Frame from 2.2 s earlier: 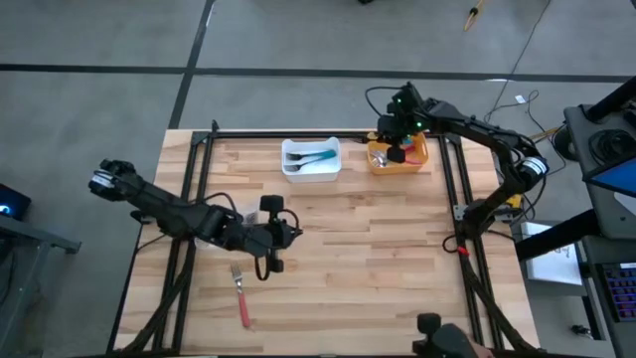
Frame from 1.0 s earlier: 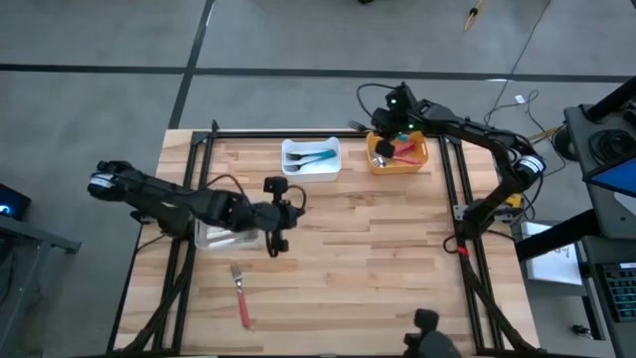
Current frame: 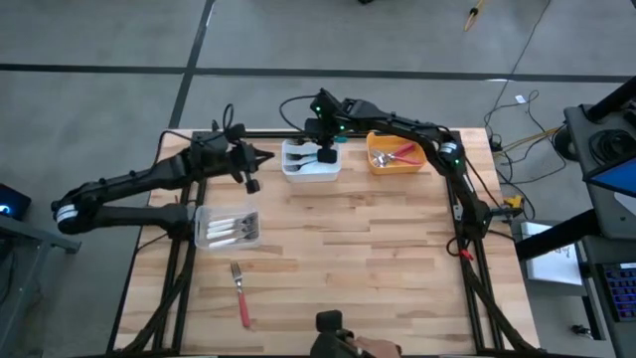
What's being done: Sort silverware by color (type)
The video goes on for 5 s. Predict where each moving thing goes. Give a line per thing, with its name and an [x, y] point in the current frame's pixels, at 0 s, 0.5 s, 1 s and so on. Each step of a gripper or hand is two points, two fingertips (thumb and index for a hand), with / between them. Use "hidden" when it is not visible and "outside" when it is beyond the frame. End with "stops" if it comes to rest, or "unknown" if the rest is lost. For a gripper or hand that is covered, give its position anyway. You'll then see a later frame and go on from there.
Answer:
teal-handled fork: [317, 140] [312, 148] [312, 153] stops
hand on the right: [353, 352]/[348, 340] [344, 355]/[339, 344] [342, 353]/[336, 342] [343, 352]/[336, 340] [371, 354]/[369, 343] [394, 356]/[396, 345] outside outside outside outside outside
robot's left gripper: [274, 156]/[274, 156] [272, 130]/[272, 130] [263, 109]/[263, 109] [261, 104]/[261, 104] [262, 104]/[262, 104] [275, 144]/[275, 144] [270, 227]/[270, 227] [261, 262]/[261, 262] [242, 291]/[242, 291] [244, 303]/[244, 303] [239, 299]/[248, 302]
robot's right gripper: [313, 140]/[313, 140] [309, 148]/[309, 148] [309, 153]/[309, 153] [310, 154]/[310, 153] [313, 152]/[312, 147] [328, 141]/[328, 137] [330, 138]/[331, 135] [324, 155]/[324, 152] [324, 185]/[324, 182] [323, 194]/[322, 191] [323, 194]/[322, 191]

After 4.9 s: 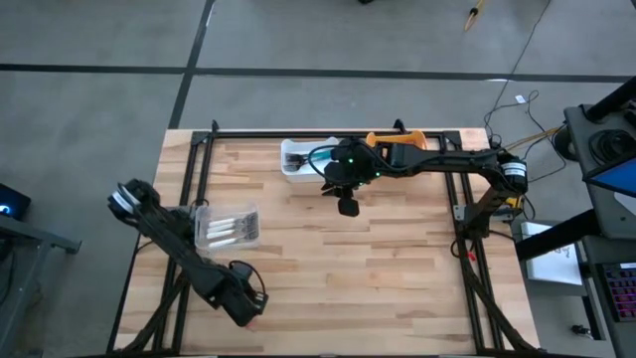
red-handled fork: [240, 295] [240, 295] hidden hidden [250, 285] [260, 256] [265, 237] [268, 222] [282, 203] [311, 179] [321, 168]
clear plastic bin: [228, 227] [228, 227] [228, 227] [228, 227] [228, 227] [228, 227] [229, 222] [230, 216] stops
robot's left gripper: [240, 299]/[247, 302] [236, 292]/[248, 296] [239, 288]/[248, 291] [244, 295]/[245, 296] [255, 295]/[255, 296] [269, 252]/[269, 253] [262, 230]/[262, 231] [264, 228]/[265, 229] [281, 187]/[282, 188] [323, 166]/[323, 167] [327, 163]/[328, 163]
robot's right gripper: [323, 194]/[322, 191] [324, 195]/[324, 192] [327, 199]/[327, 196] [328, 200]/[328, 197] [337, 204]/[337, 201] [336, 221]/[335, 218] [328, 226]/[329, 221] [312, 226]/[312, 219] [317, 211]/[317, 202] [348, 190]/[351, 181] [347, 173]/[351, 165]

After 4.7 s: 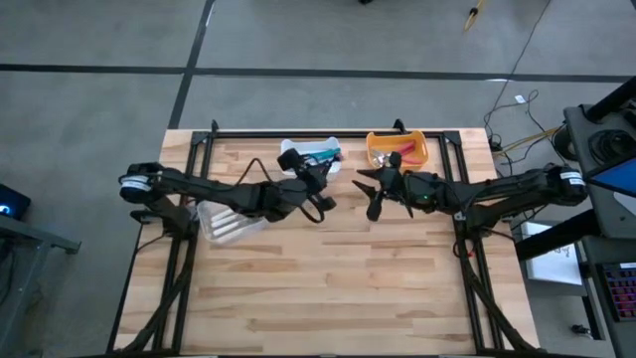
red-handled fork: [323, 169] [321, 167] [323, 168] [323, 168] [325, 170] [326, 172] [340, 172] [365, 208] [354, 214] [348, 212] [348, 209]
robot's left gripper: [328, 162]/[329, 162] [327, 161]/[328, 162] [325, 162]/[326, 163] [322, 161]/[323, 161] [326, 166]/[327, 166] [329, 168]/[330, 169] [331, 173]/[333, 176] [343, 214]/[342, 219] [340, 213]/[340, 221] [350, 215]/[350, 224] [352, 214]/[352, 215]
robot's right gripper: [352, 181]/[356, 173] [341, 172]/[345, 163] [331, 164]/[336, 157] [332, 162]/[335, 158] [334, 161]/[339, 155] [334, 160]/[336, 157] [342, 161]/[342, 161] [362, 202]/[362, 202] [348, 204]/[348, 204] [342, 202]/[342, 202] [342, 201]/[342, 201]

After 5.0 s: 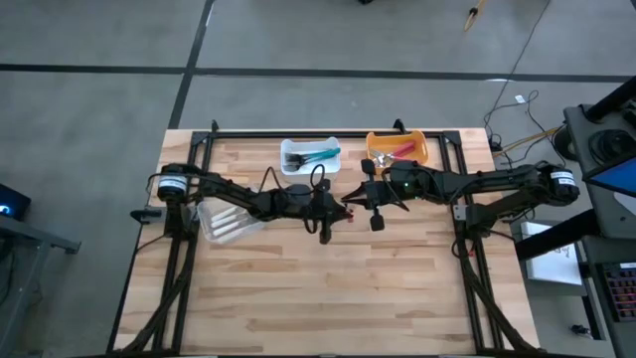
red-handled fork: [348, 209] [337, 191] [329, 176] [325, 169] [325, 169] [325, 169] [327, 166] [340, 154] [363, 141] [383, 136] [394, 143]
robot's left gripper: [352, 214]/[352, 215] [350, 195]/[350, 196] [336, 162]/[337, 163] [335, 160]/[336, 161] [335, 160]/[336, 161] [335, 160]/[336, 161] [334, 160]/[338, 164] [329, 160]/[337, 170] [300, 148]/[309, 159] [281, 136]/[291, 146] [276, 131]/[286, 141]
robot's right gripper: [342, 201]/[342, 201] [343, 184]/[345, 178] [347, 177]/[350, 169] [334, 167]/[338, 159] [328, 165]/[332, 158] [329, 161]/[330, 159] [329, 161]/[330, 160] [341, 152]/[342, 151] [355, 134]/[355, 132] [380, 141]/[380, 140] [396, 143]/[396, 142]

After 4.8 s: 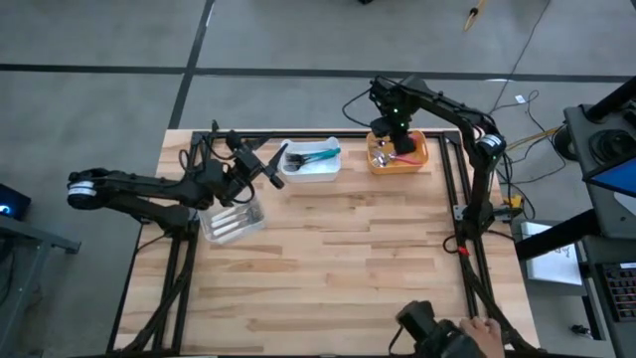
clear plastic bin: [233, 219] [233, 219] [233, 219] [233, 219] [233, 219] [233, 219] [231, 220] [226, 223] stops
white-handled forks: [236, 222] [236, 222] [236, 222] [236, 222] [236, 222] [236, 222] [234, 223] [230, 227] stops
hand on the right: [459, 340]/[462, 320] [457, 340]/[460, 321] [454, 339]/[458, 321] [452, 339]/[456, 321] [465, 353]/[473, 339] outside outside outside outside outside outside
robot's left gripper: [276, 132]/[286, 142] [275, 131]/[286, 141] [276, 132]/[286, 142] [279, 137]/[288, 146] [265, 167]/[271, 174] [273, 195]/[273, 195] [272, 217]/[272, 217] [263, 240]/[263, 240] [270, 240]/[270, 240] [266, 227]/[266, 227] [257, 220]/[257, 220]
robot's right gripper: [393, 142]/[392, 141] [395, 147]/[394, 147] [393, 153]/[392, 150] [396, 147]/[396, 142] [396, 136]/[398, 130] [390, 136]/[391, 133] [382, 158]/[382, 155] [378, 163]/[379, 160] [360, 180]/[360, 177] [360, 199]/[360, 195] [372, 192]/[372, 189]

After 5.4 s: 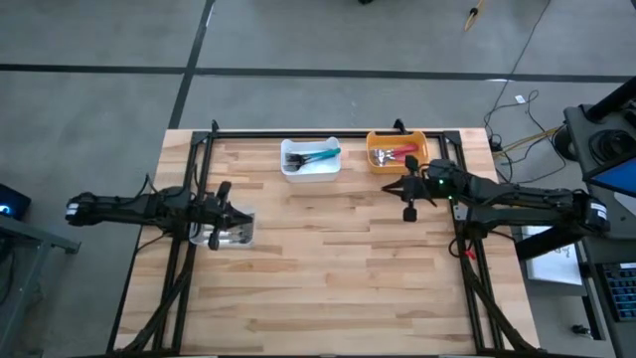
robot's right gripper: [381, 189]/[381, 189] [386, 188]/[386, 188] [388, 191]/[388, 191] [389, 192]/[389, 192] [392, 182]/[392, 182] [393, 183]/[393, 183] [398, 179]/[398, 179] [395, 187]/[395, 187] [399, 207]/[399, 207] [398, 214]/[398, 214] [398, 214]/[398, 214]

